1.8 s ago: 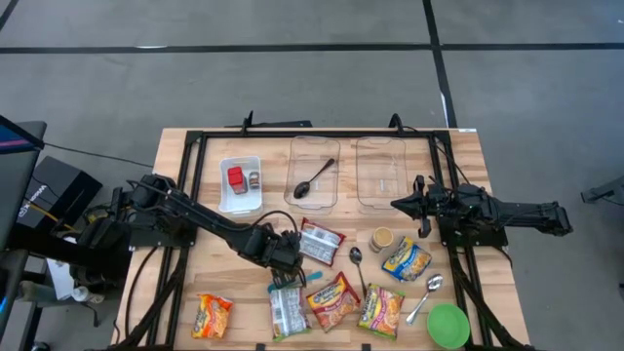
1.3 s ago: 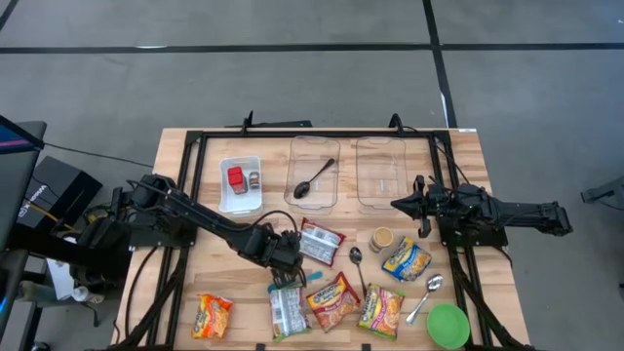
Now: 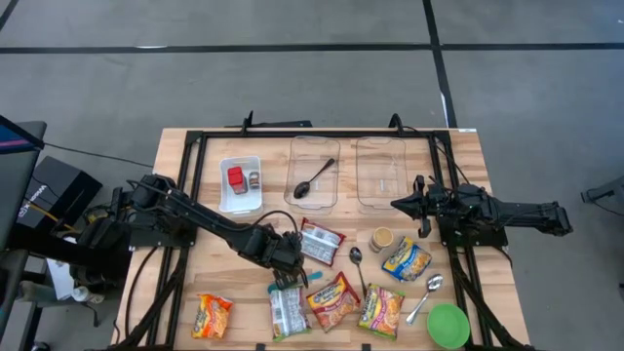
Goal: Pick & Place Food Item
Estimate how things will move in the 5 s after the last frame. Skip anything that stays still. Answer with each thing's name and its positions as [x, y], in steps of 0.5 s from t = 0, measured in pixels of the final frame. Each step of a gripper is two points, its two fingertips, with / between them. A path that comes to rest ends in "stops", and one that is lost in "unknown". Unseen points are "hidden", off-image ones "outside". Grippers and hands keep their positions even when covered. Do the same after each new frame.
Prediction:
white-capped bottle: hidden hidden hidden hidden hidden hidden [283, 225] [262, 205] [238, 196] [241, 197] hidden
robot's left gripper: [283, 254]/[288, 266] [285, 255]/[290, 267] [287, 256]/[293, 268] [286, 256]/[292, 267] [287, 255]/[292, 266] [287, 255]/[292, 266] [285, 237]/[292, 248] [252, 191]/[261, 201] [235, 177]/[244, 187] [239, 183]/[246, 193] [242, 188]/[249, 197]

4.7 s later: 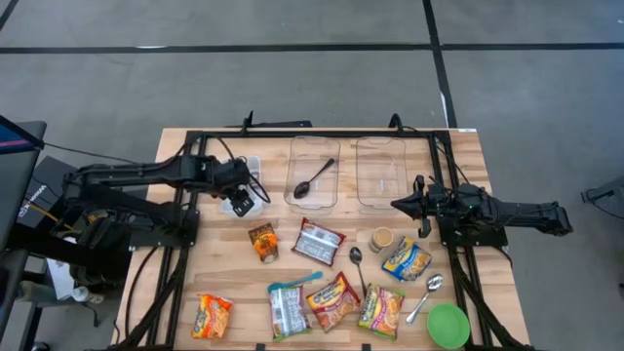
robot's left gripper: [239, 186]/[247, 195] [243, 190]/[250, 199] [244, 193]/[251, 202] [247, 195]/[253, 204] [246, 194]/[253, 204] [246, 194]/[254, 205] [245, 188]/[253, 199] [247, 181]/[252, 191] [259, 201]/[259, 214] [271, 228]/[274, 241] [278, 240]/[286, 250]

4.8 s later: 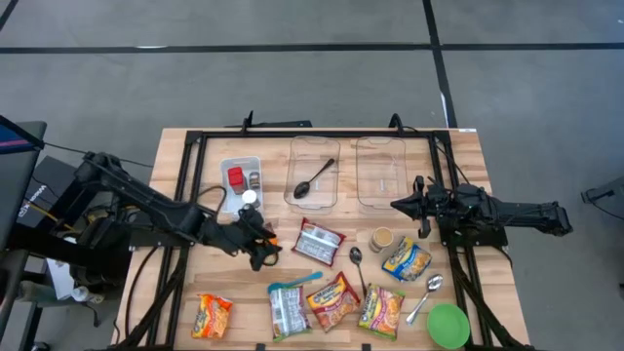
robot's left gripper: [277, 237]/[282, 248] [278, 244]/[287, 250] [256, 249]/[268, 249] [255, 257]/[266, 252] [257, 257]/[268, 252] [256, 259]/[265, 254] [253, 260]/[262, 257] [254, 259]/[263, 258] [254, 260]/[263, 257] [257, 255]/[265, 251] [258, 256]/[264, 252]

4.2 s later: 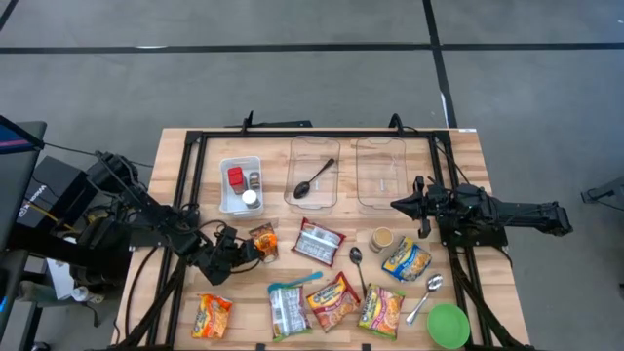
orange-brown sauce pouch: [264, 242] [265, 242] [266, 242] [266, 242] [266, 242] [269, 242] [271, 243] [275, 245] [277, 243] [268, 220] [258, 198]
robot's left gripper: [256, 257]/[264, 253] [258, 254]/[264, 251] [258, 255]/[265, 251] [259, 255]/[265, 251] [260, 253]/[266, 250] [261, 254]/[267, 250] [264, 254]/[267, 252] [267, 255]/[269, 255] [272, 256]/[273, 256] [273, 243]/[274, 244] [256, 204]/[257, 205]

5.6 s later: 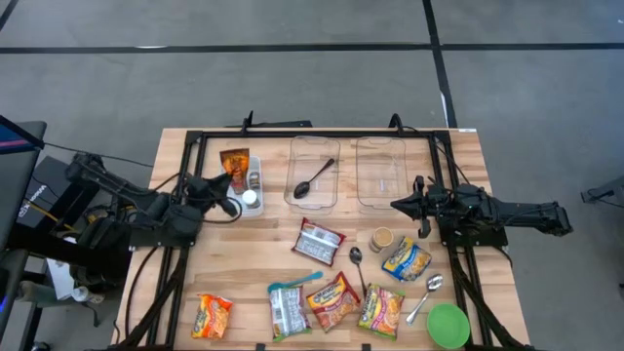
orange-brown sauce pouch: [236, 169] [236, 166] [239, 164] [250, 166] [252, 169] [249, 171] stops
robot's left gripper: [230, 171]/[232, 172] [231, 170]/[232, 170] [235, 167]/[236, 168] [245, 171]/[247, 172] [246, 172]/[249, 174] [245, 173]/[250, 176] [243, 171]/[250, 176] [251, 165]/[254, 168] [259, 211]/[257, 213] [270, 245]/[270, 245] [279, 243]/[279, 243]

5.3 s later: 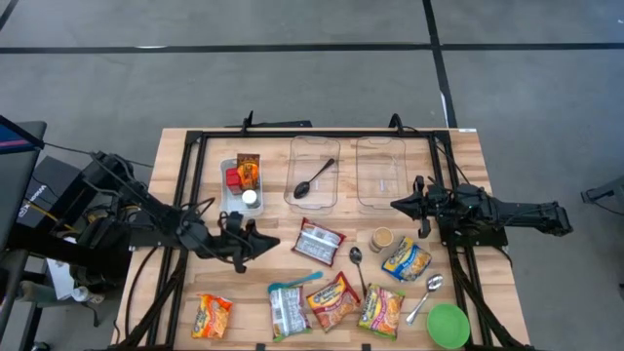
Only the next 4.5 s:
robot's left gripper: [280, 241]/[280, 241] [282, 230]/[282, 230] [282, 227]/[282, 227] [281, 225]/[281, 225] [281, 225]/[281, 225] [282, 235]/[282, 235] [282, 254]/[282, 254] [281, 263]/[281, 263] stops
robot's right gripper: [390, 204]/[390, 204] [390, 204]/[390, 204] [402, 191]/[402, 191] [417, 190]/[417, 190] [419, 207]/[419, 207] [425, 241]/[425, 241] [422, 274]/[422, 274] [413, 287]/[413, 287] [411, 280]/[411, 280] [404, 280]/[408, 276]

